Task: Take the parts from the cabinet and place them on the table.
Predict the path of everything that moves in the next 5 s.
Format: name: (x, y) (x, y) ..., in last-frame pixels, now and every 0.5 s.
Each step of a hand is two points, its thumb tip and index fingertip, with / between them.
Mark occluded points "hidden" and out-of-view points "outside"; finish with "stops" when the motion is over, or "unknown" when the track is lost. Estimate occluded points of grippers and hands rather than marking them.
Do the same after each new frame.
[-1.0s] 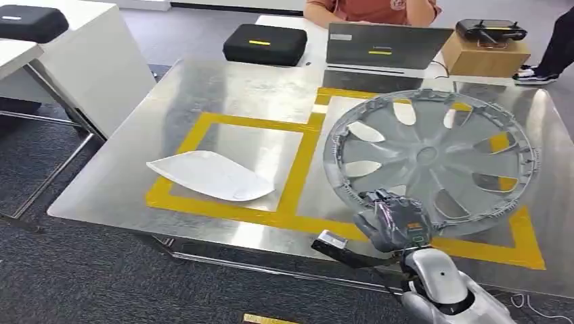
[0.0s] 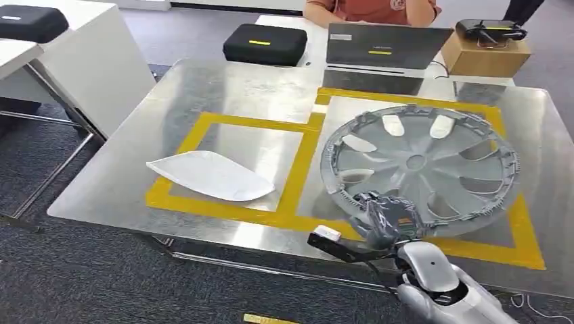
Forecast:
grey wheel cover: (420, 169) (403, 175) (392, 182) (389, 183) (389, 183) (381, 176) (369, 164) (356, 152) (342, 131) (341, 114) (343, 97)
white curved plastic part: (211, 175) (211, 175) (211, 175) (211, 175) (211, 174) (208, 168) (202, 159) (196, 150) (191, 132) (197, 115) (204, 97)
right robot hand: (351, 218)/(358, 197) (341, 214)/(343, 190) (333, 213)/(345, 177) (327, 210)/(350, 169) (324, 212)/(349, 168) (324, 213)/(349, 168) (325, 210)/(350, 167) (327, 209)/(351, 166) (330, 217)/(355, 179) outside outside

